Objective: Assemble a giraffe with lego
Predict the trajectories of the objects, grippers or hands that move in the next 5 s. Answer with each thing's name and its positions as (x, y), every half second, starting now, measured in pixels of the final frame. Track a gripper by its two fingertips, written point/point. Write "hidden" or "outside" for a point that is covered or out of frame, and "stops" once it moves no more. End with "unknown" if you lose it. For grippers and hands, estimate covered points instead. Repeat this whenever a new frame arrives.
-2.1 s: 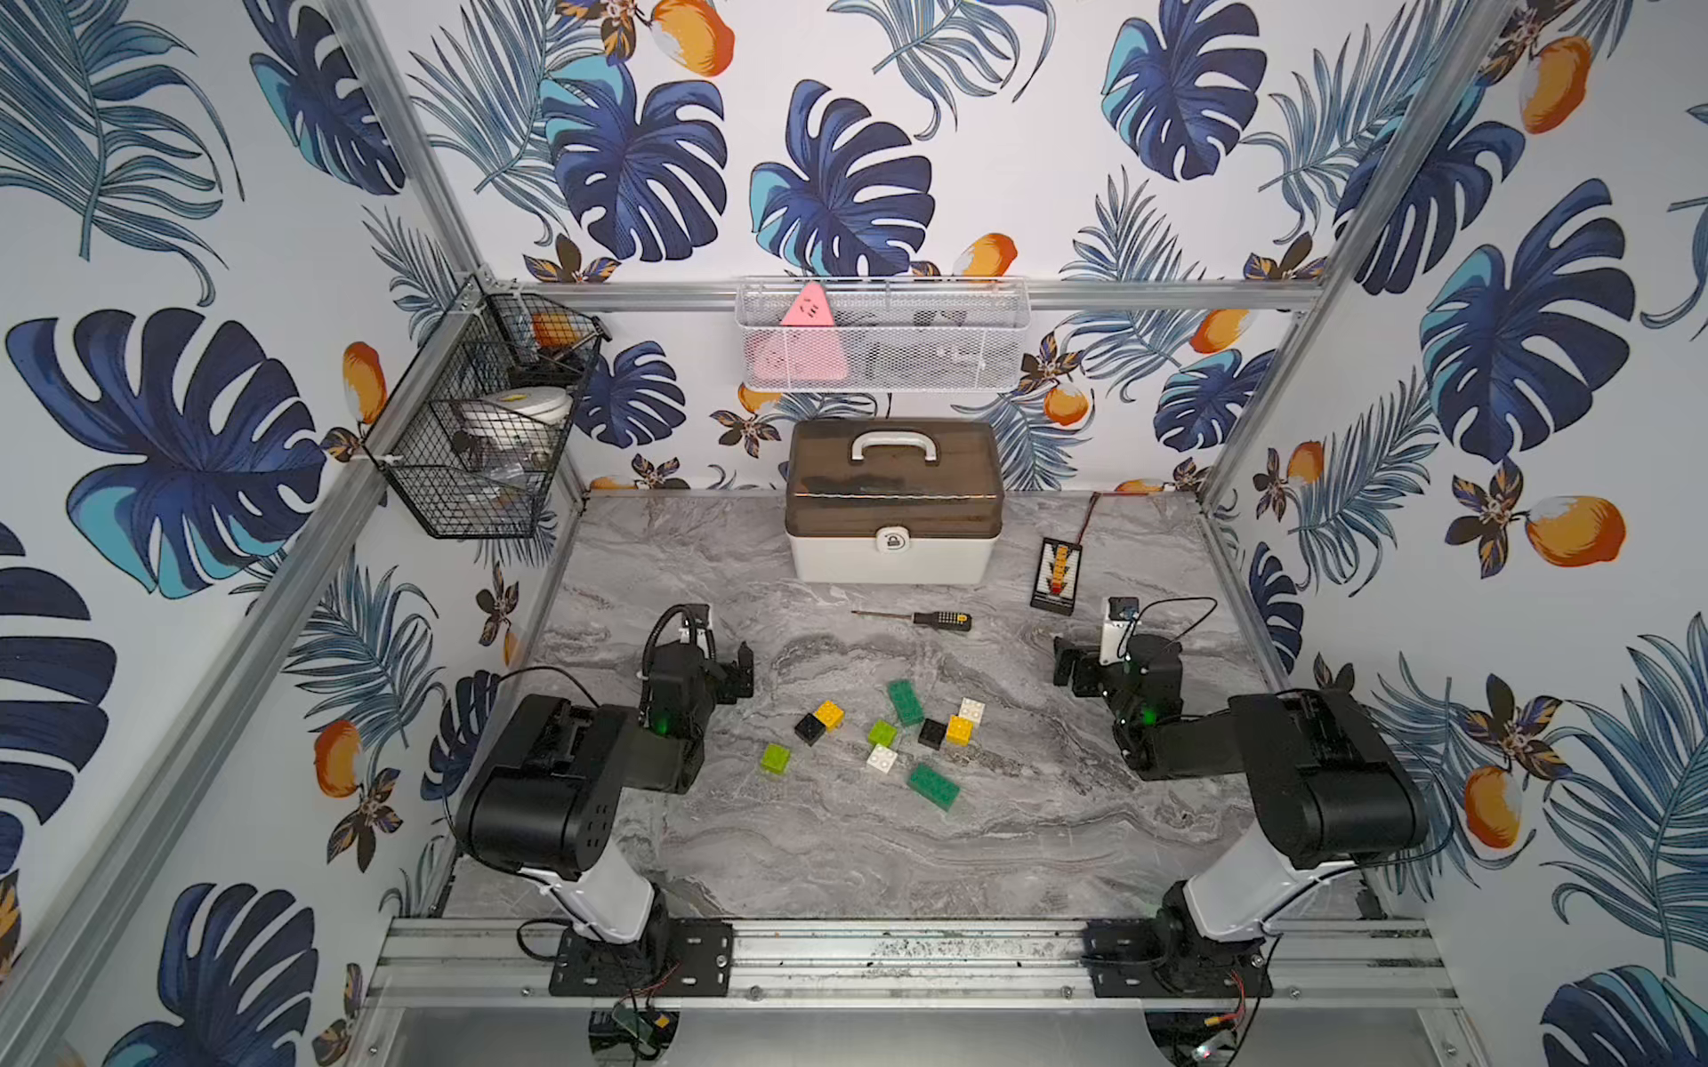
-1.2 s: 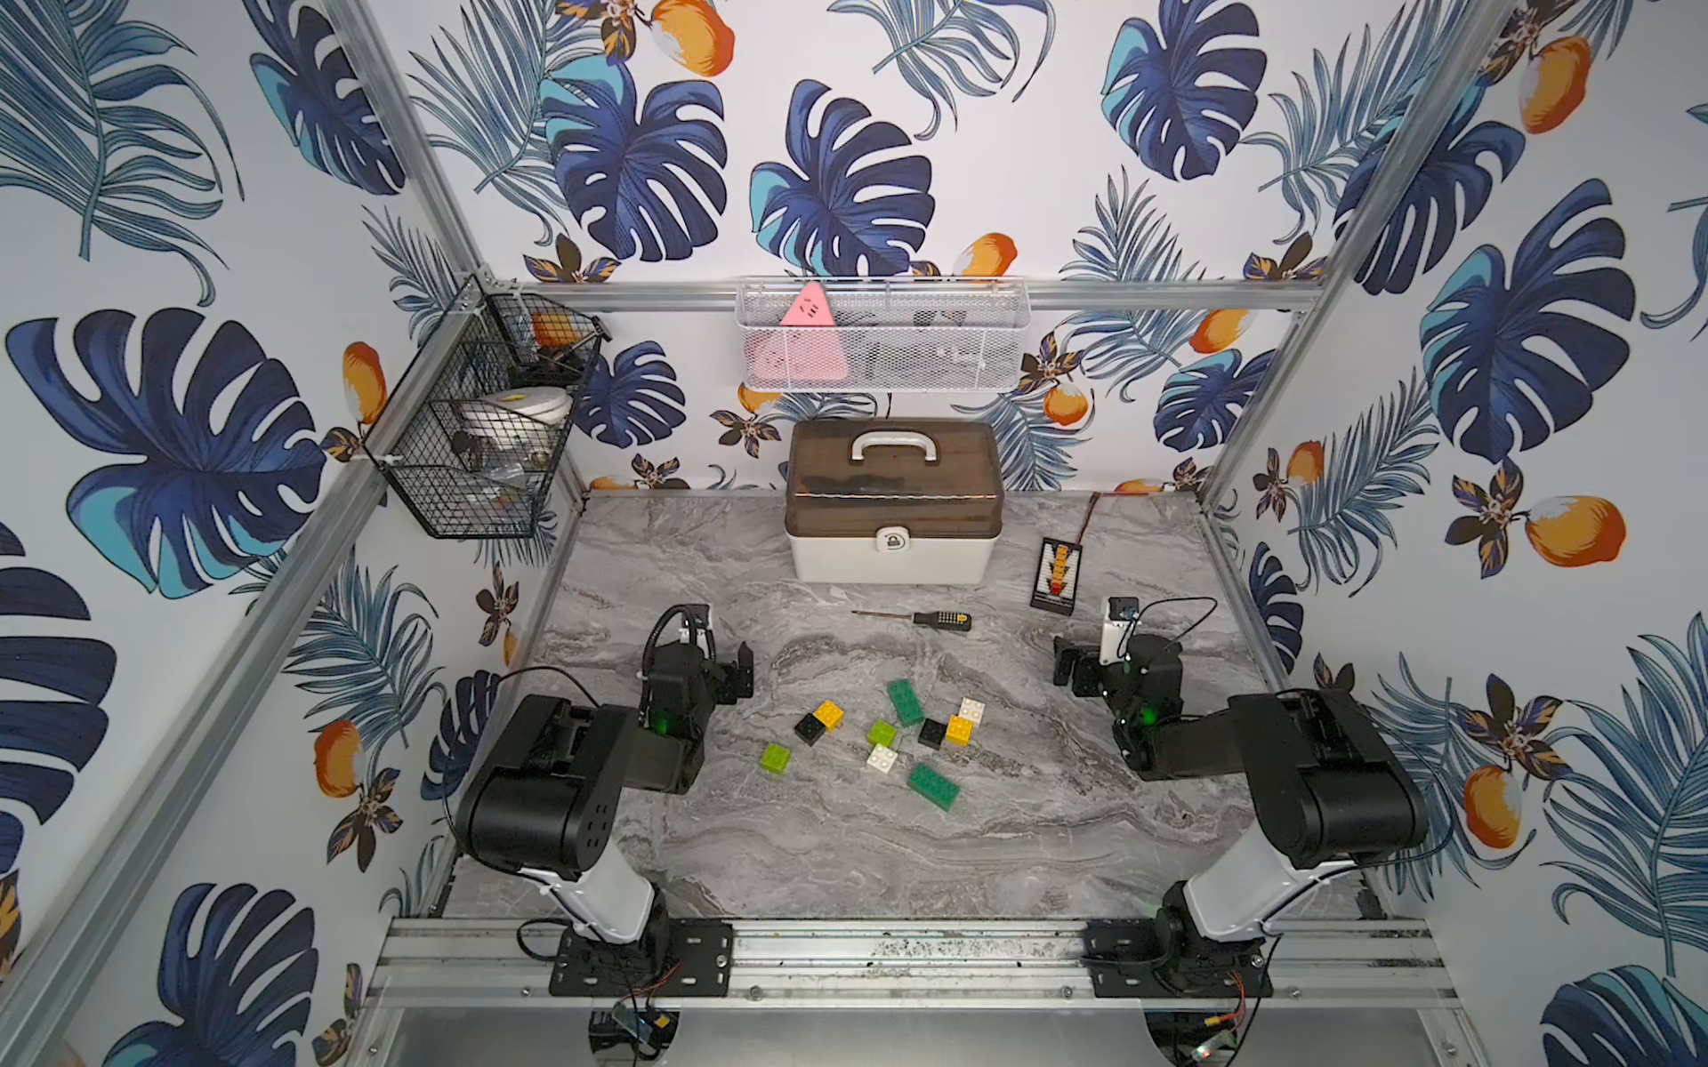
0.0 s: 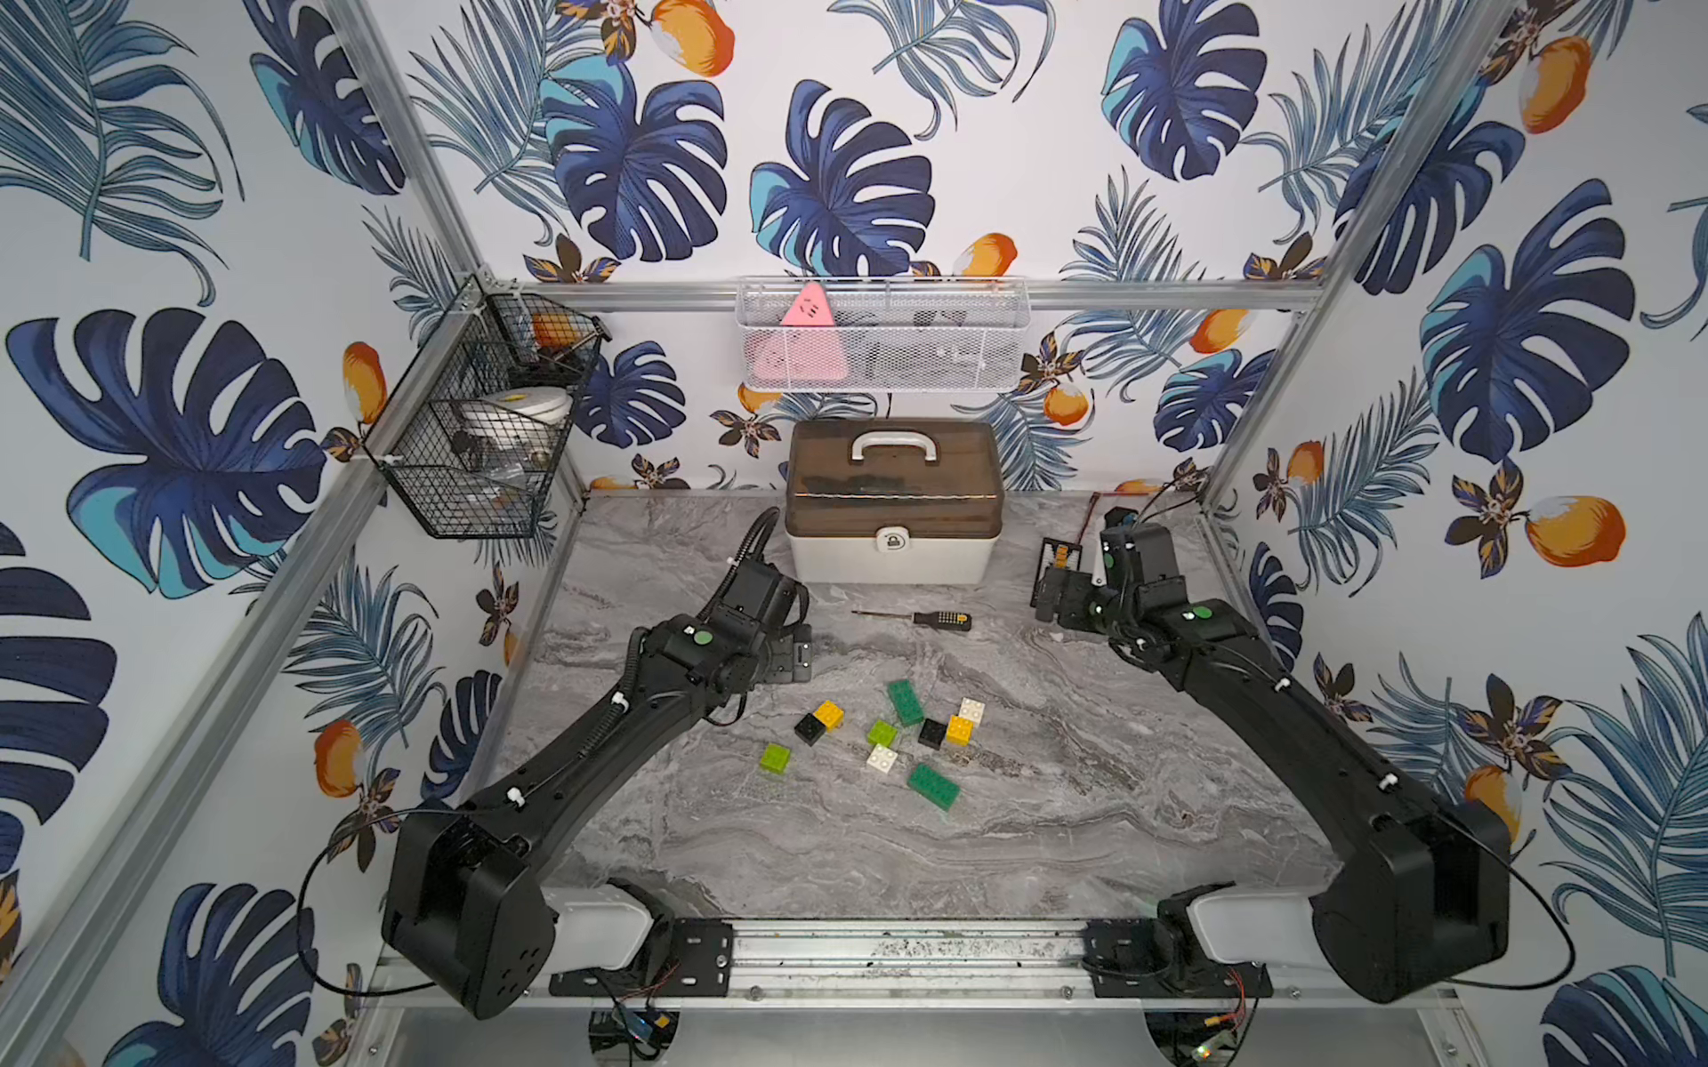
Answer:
robot's left gripper: (725, 648)/(797, 649) (720, 728)/(792, 731) (727, 758)/(796, 761) (741, 764)/(799, 769) (756, 759)/(796, 762) (767, 760)/(782, 762) (791, 724)/(812, 724) stops
robot's right gripper: (1039, 587)/(1107, 599) (998, 725)/(1071, 732) (976, 738)/(1047, 742) stops

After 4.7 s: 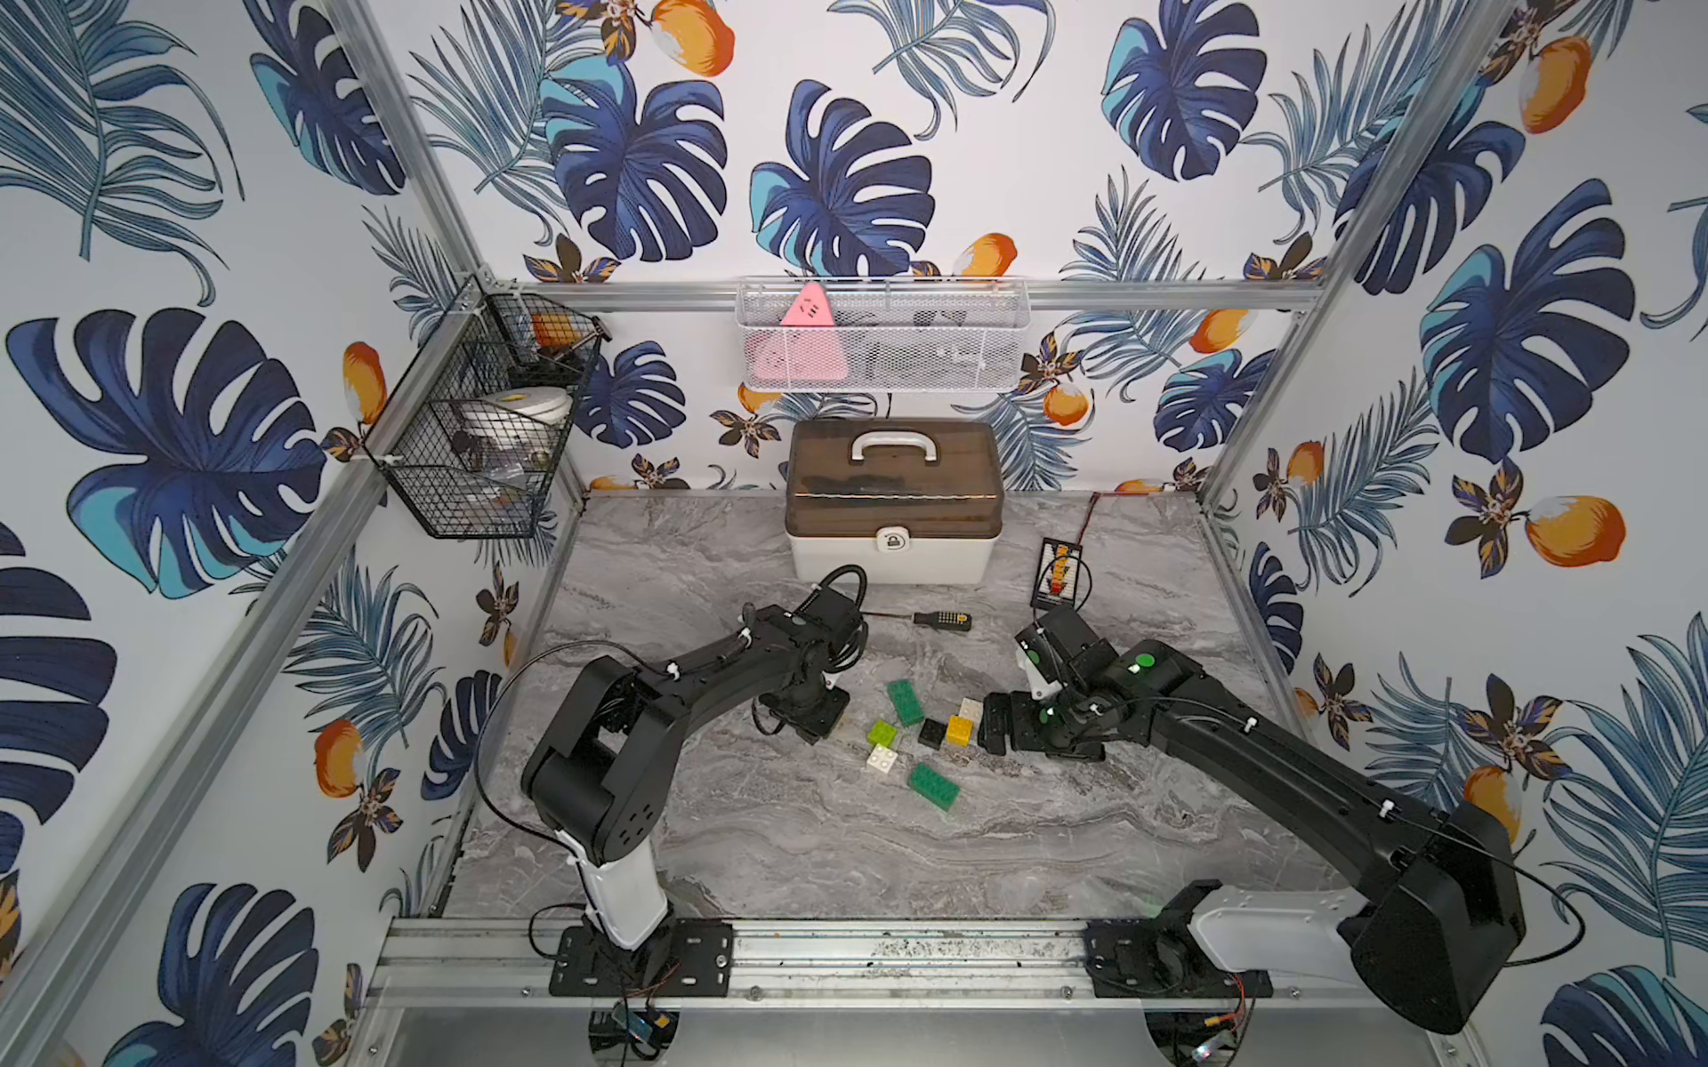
robot's left gripper: (803, 720)/(821, 730) (802, 720)/(821, 730) (800, 722)/(818, 733) (798, 731)/(818, 739) (793, 735)/(812, 744) (800, 739)/(818, 748) (798, 742)/(817, 751) (794, 757)/(814, 764) (794, 759)/(816, 764) (780, 760)/(834, 769) (778, 739)/(836, 749)
robot's right gripper: (980, 739)/(1047, 745) (980, 739)/(1047, 745) (977, 734)/(1042, 740) (975, 734)/(1040, 741) (976, 734)/(1040, 741) (978, 734)/(1042, 743) (978, 734)/(1042, 743) (977, 736)/(1041, 745) (977, 735)/(1041, 744) (977, 737)/(1043, 743) (941, 723)/(999, 732)

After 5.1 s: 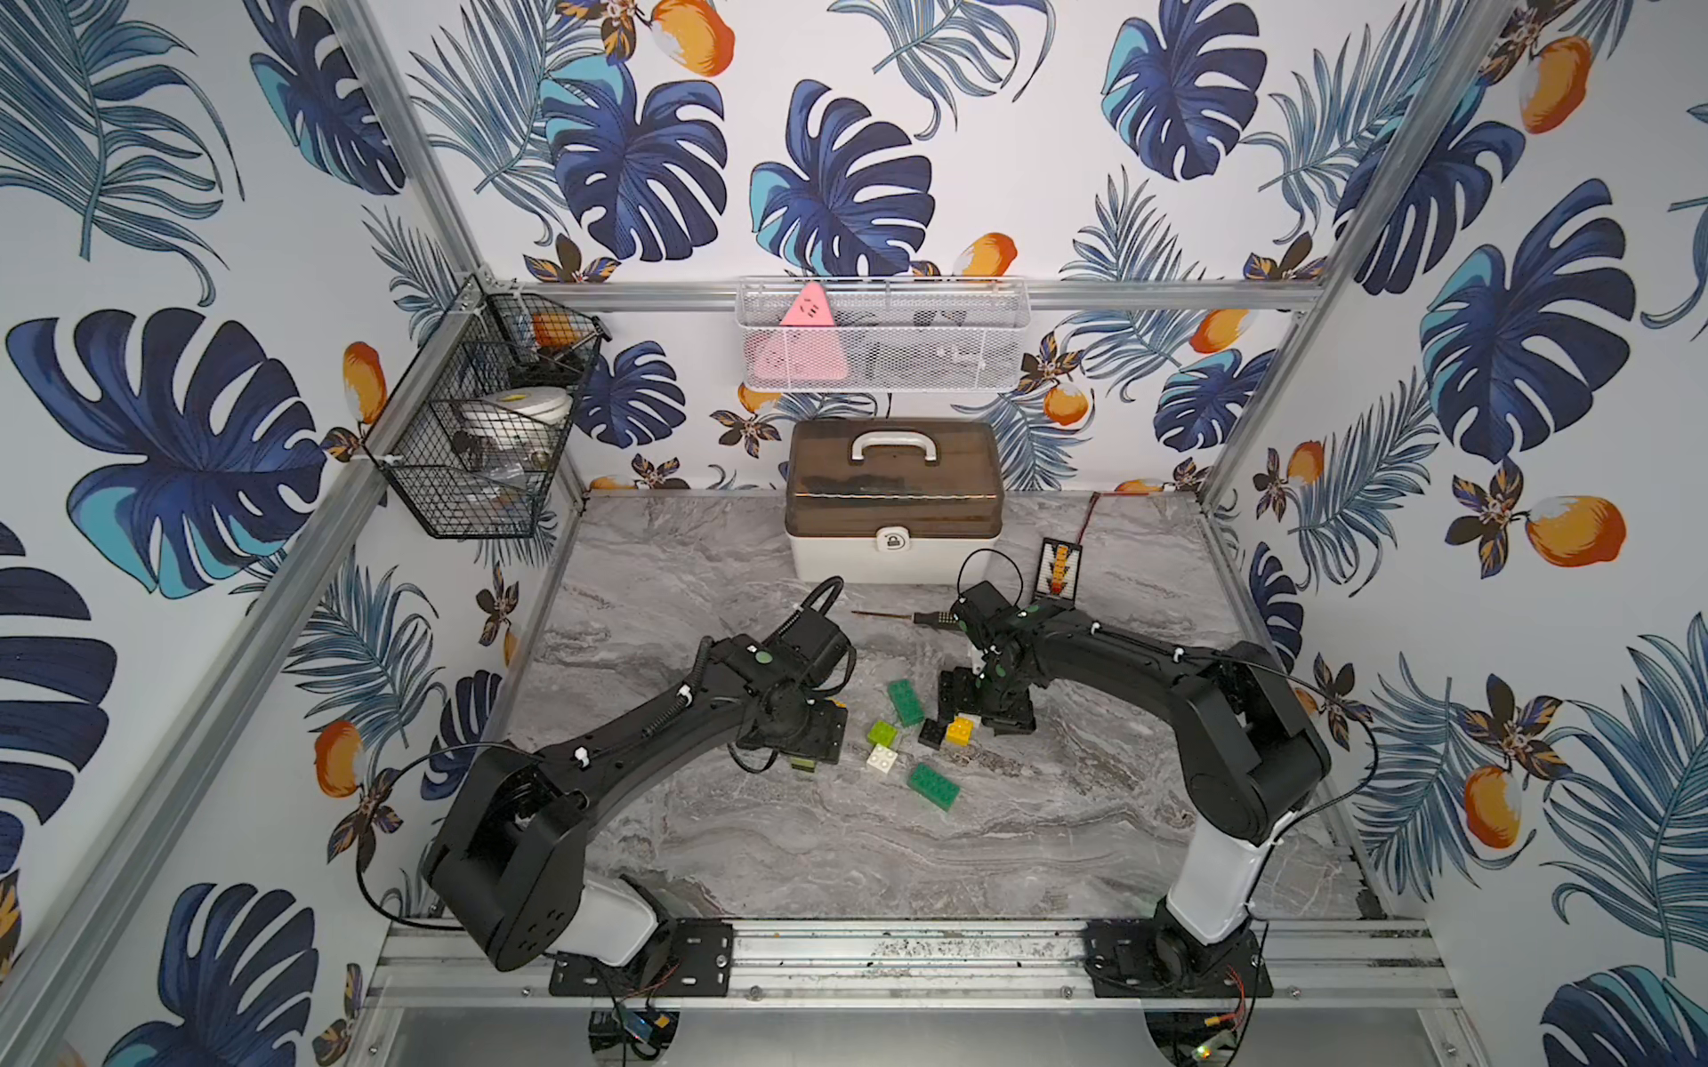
robot's right gripper: (939, 722)/(994, 731) (940, 709)/(987, 720) (957, 710)/(987, 714) (964, 710)/(984, 713) (975, 695)/(997, 702) (946, 713)/(967, 722) (944, 719)/(965, 727) (950, 721)/(972, 729) stops

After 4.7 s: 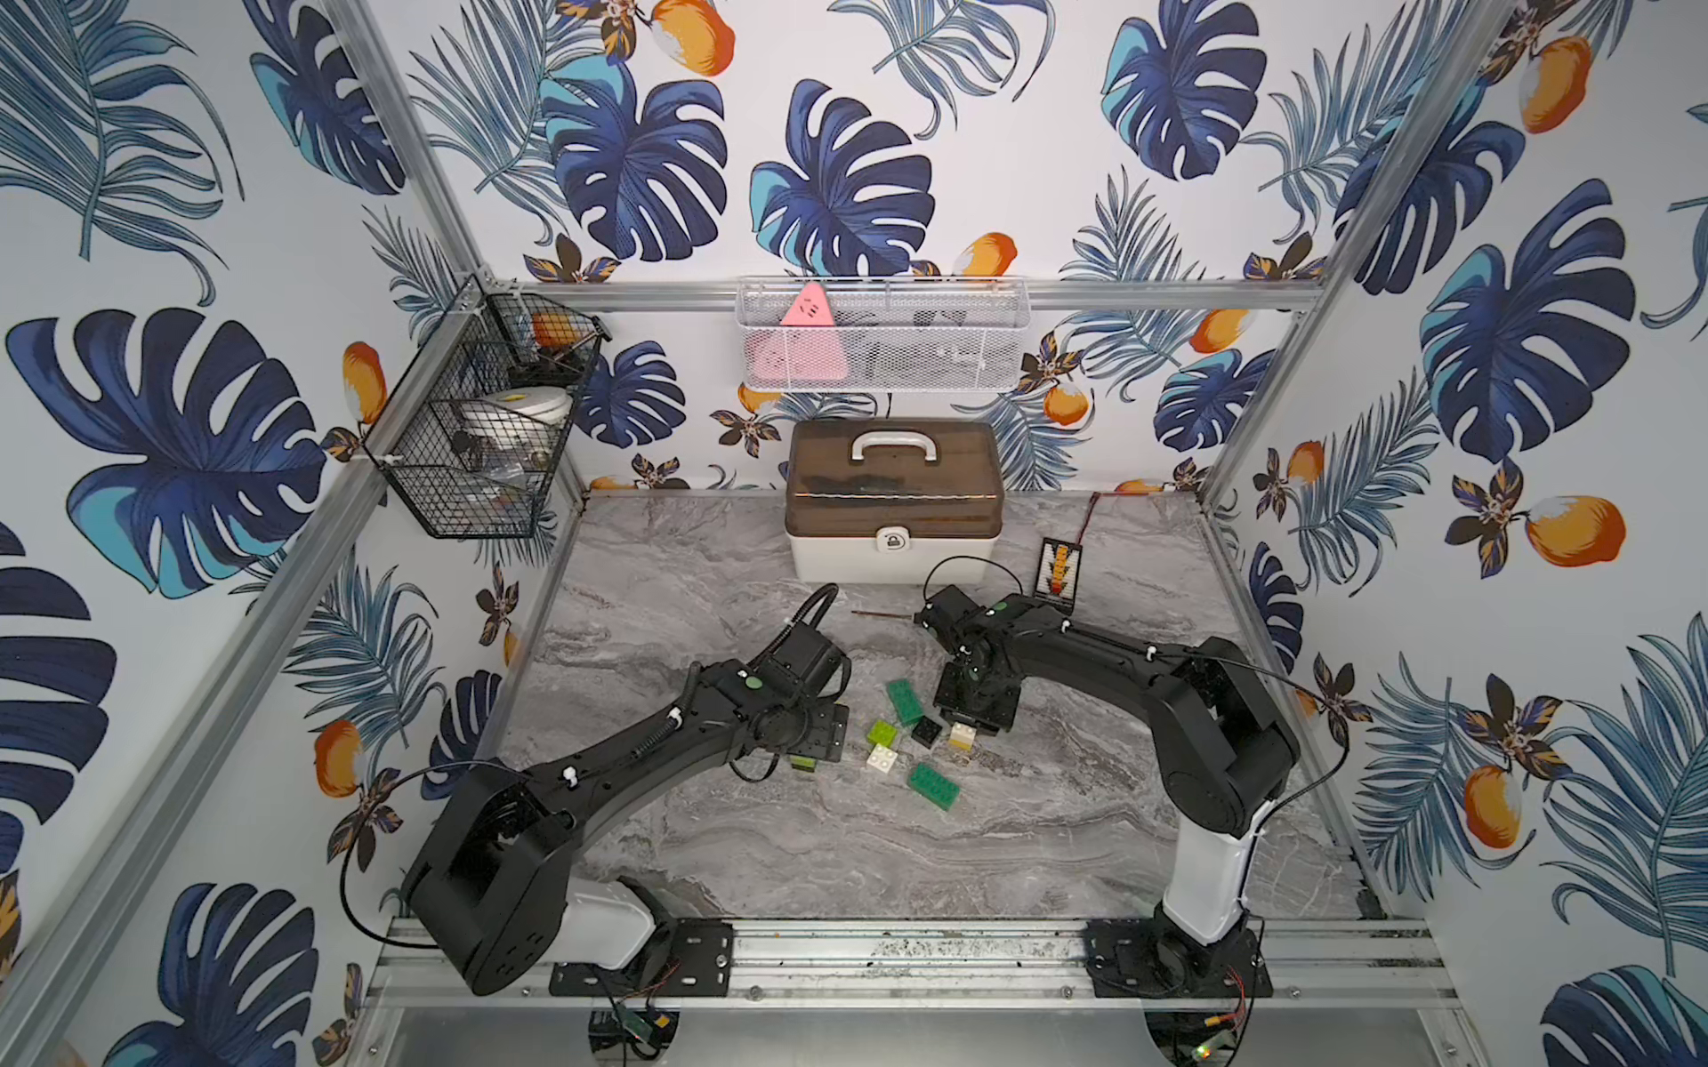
long dark green brick: (931, 784) (931, 784) (931, 784) (931, 784) (931, 784) (926, 783) (918, 782) (920, 782) (925, 779) (943, 764) (961, 750)
robot's left gripper: (779, 726)/(837, 737) (781, 724)/(838, 734) (780, 722)/(838, 732) (740, 719)/(798, 721) (767, 739)/(819, 739) (782, 760)/(831, 758) (780, 758)/(830, 756) (773, 761)/(824, 758) (779, 758)/(829, 757) (796, 766)/(845, 768) (807, 775)/(857, 778)
robot's right gripper: (957, 725)/(979, 732) (958, 736)/(981, 741) (959, 755)/(1007, 757) (953, 739)/(1011, 747) (920, 801)/(978, 803) (902, 795)/(958, 796) (889, 783)/(942, 782) (895, 786)/(942, 781) (899, 784)/(942, 779) (907, 752)/(953, 747) (928, 749)/(974, 744)

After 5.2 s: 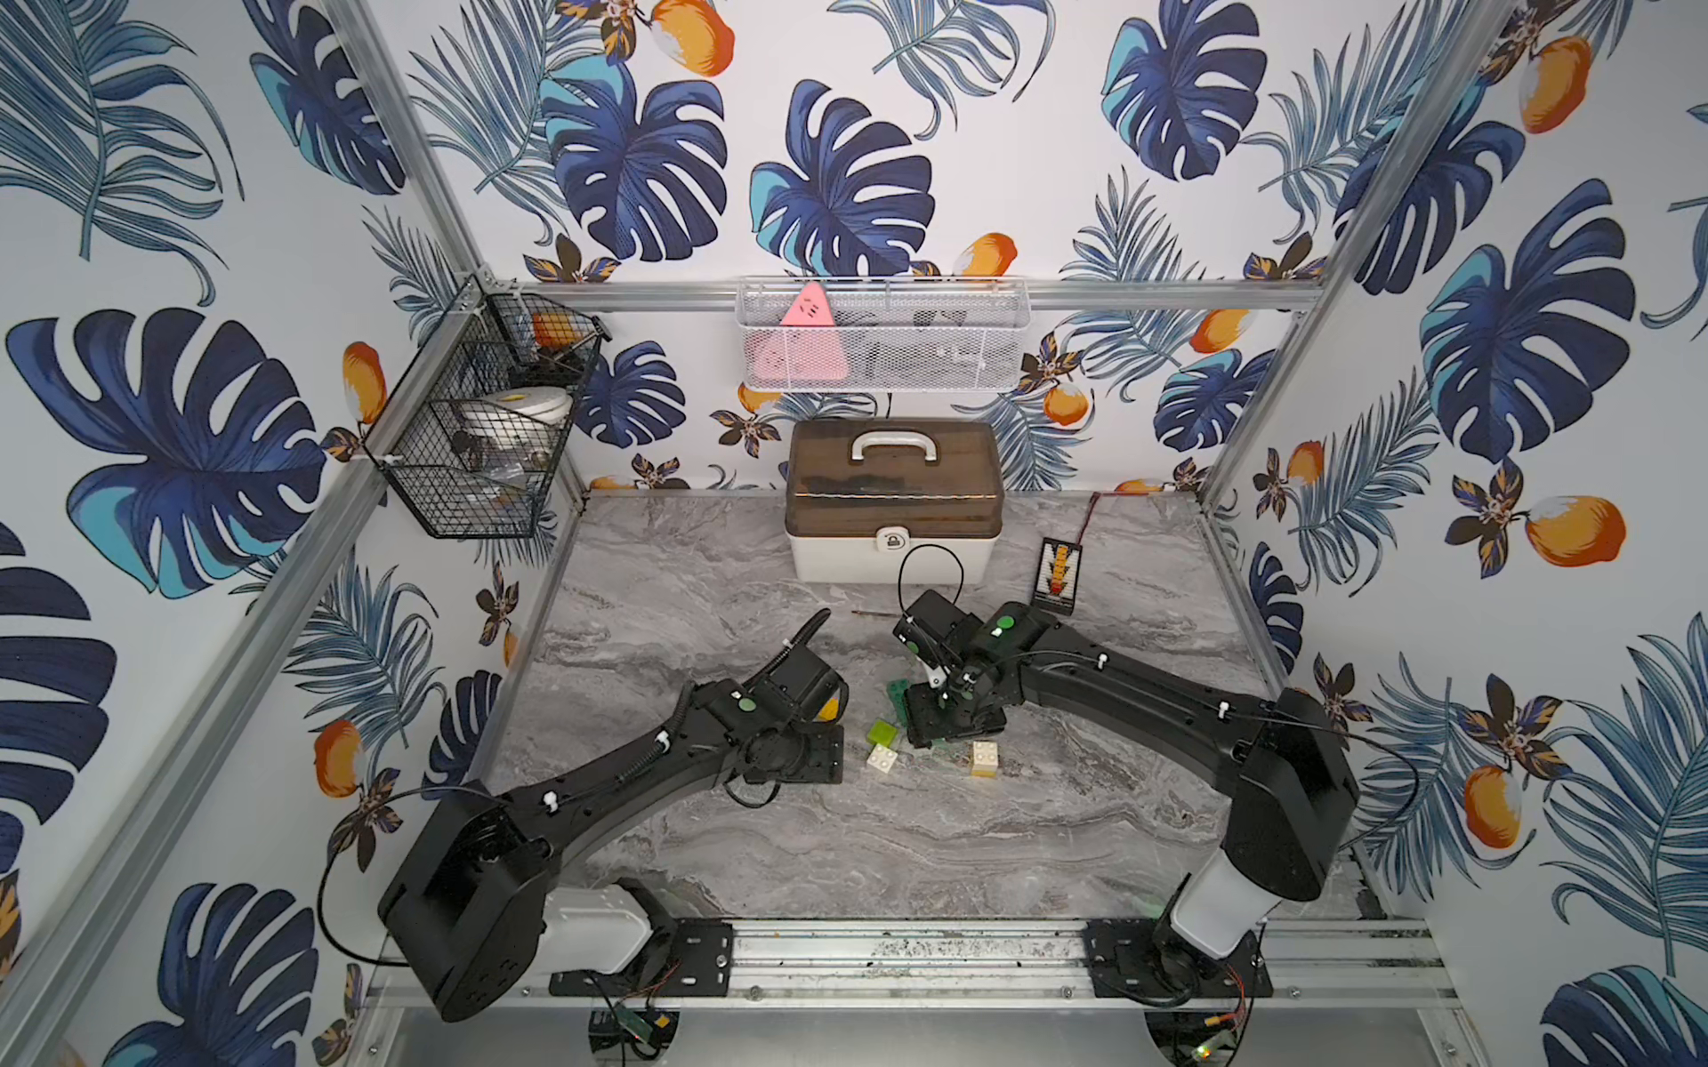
long dark green brick: hidden (870, 750) (852, 748) (840, 751) stops
robot's left gripper: (785, 764)/(839, 764) (728, 781)/(783, 763) (723, 754)/(777, 735) (715, 760)/(770, 742) stops
robot's right gripper: (912, 737)/(957, 729) (851, 743)/(894, 727) (820, 752)/(862, 733) (819, 757)/(859, 738) stops

